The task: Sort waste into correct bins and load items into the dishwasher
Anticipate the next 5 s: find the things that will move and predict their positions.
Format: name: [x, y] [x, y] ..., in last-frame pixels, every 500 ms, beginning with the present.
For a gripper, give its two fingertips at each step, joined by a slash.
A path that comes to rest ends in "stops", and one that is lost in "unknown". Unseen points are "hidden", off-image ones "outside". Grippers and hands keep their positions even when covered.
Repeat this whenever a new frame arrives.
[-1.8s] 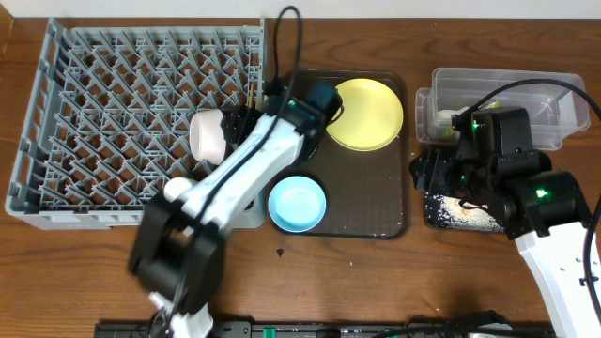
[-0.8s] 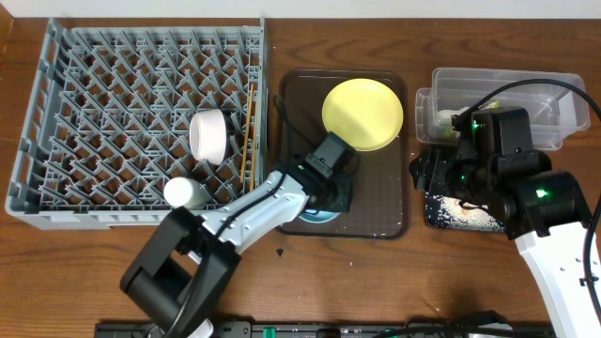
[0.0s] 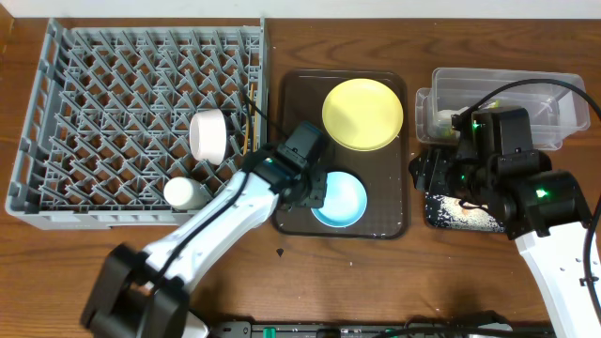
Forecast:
light blue bowl: [338, 199] [338, 207] [315, 168] [175, 115] [107, 117] [116, 120] [122, 115] [137, 118] [150, 123] [163, 129] [165, 131]
robot's left gripper: [306, 187]/[321, 189] [317, 204]/[319, 204] [281, 155]/[282, 155] [148, 112]/[149, 112] [88, 115]/[90, 115] [97, 118]/[99, 118] [105, 116]/[107, 116] [125, 108]/[135, 111] [132, 107]/[152, 114] [186, 97]/[217, 107] [279, 127]/[317, 141]
robot's right gripper: [412, 165]/[444, 172] [412, 165]/[444, 172] [412, 165]/[444, 172] [412, 165]/[444, 172] [412, 165]/[444, 172] [412, 165]/[444, 172] [412, 165]/[444, 172] [412, 165]/[444, 172] [412, 165]/[444, 172] [412, 165]/[444, 173] [401, 147]/[421, 153]

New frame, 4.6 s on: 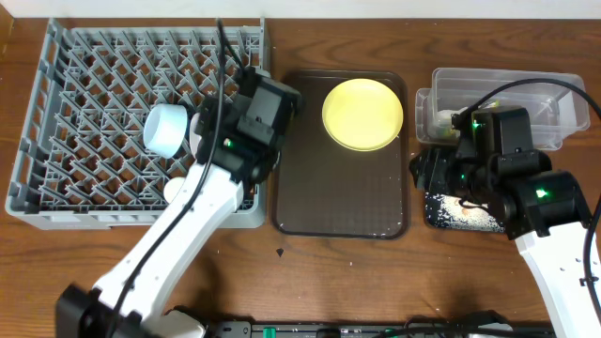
yellow plate: [362, 115] [362, 115] [361, 115] [353, 121] [345, 128] [341, 132] hidden hidden hidden hidden hidden
robot's left gripper: [205, 101]/[238, 111] [291, 137]/[327, 151] [306, 158]/[339, 173] [306, 159]/[340, 173] [282, 144]/[316, 141] [311, 137]/[320, 138] [260, 143]/[264, 142] [124, 107]/[130, 108] [103, 110]/[108, 112] [104, 120]/[121, 123] [102, 107]/[141, 114]
robot's right gripper: [412, 164]/[443, 170] [392, 145]/[413, 154] [377, 145]/[392, 160] [378, 152]/[378, 152] [395, 118]/[395, 118] [375, 131]/[375, 131] [372, 143]/[387, 141] [378, 151]/[396, 149] stops

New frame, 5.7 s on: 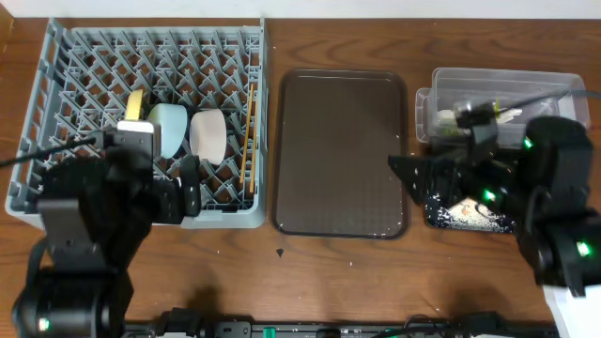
robot's left gripper: [136, 146]/[195, 153] [140, 149]/[199, 157] [141, 149]/[199, 158] [141, 149]/[200, 158] [141, 149]/[200, 158] [141, 149]/[200, 158] [138, 146]/[198, 154] [151, 156]/[205, 158] [166, 182]/[215, 184] [171, 185]/[218, 187] [172, 190]/[218, 190]
robot's right gripper: [391, 160]/[431, 142] [398, 172]/[441, 148] [422, 209]/[473, 167] [406, 221]/[452, 190] [403, 213]/[449, 186] stops

